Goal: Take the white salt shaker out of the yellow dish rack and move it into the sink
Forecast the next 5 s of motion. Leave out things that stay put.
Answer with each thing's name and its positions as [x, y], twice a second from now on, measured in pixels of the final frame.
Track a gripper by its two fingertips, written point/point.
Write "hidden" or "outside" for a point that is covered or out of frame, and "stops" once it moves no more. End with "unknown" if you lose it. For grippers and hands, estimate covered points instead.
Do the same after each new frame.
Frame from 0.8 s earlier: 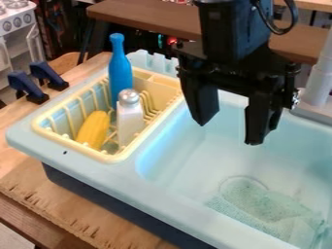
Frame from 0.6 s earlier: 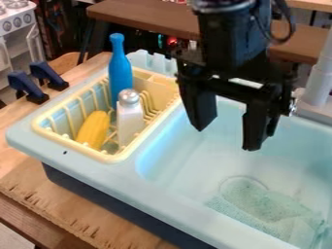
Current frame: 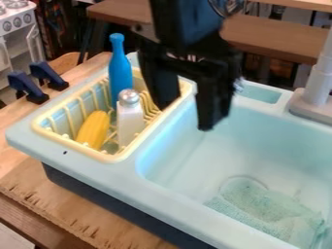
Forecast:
white salt shaker: [130, 119] [130, 119] [130, 119] [130, 119] [130, 119] [130, 119] [130, 119] [136, 107] [141, 96] [183, 65] [221, 83]
black robot gripper: [166, 106]/[205, 127] [118, 76]/[151, 93] [113, 80]/[141, 94] [113, 86]/[140, 99] [111, 89]/[138, 101] [109, 93]/[136, 105] [108, 99]/[134, 112] [112, 85]/[136, 97] [117, 71]/[137, 83] [161, 38]/[181, 51] [202, 57]/[222, 67]

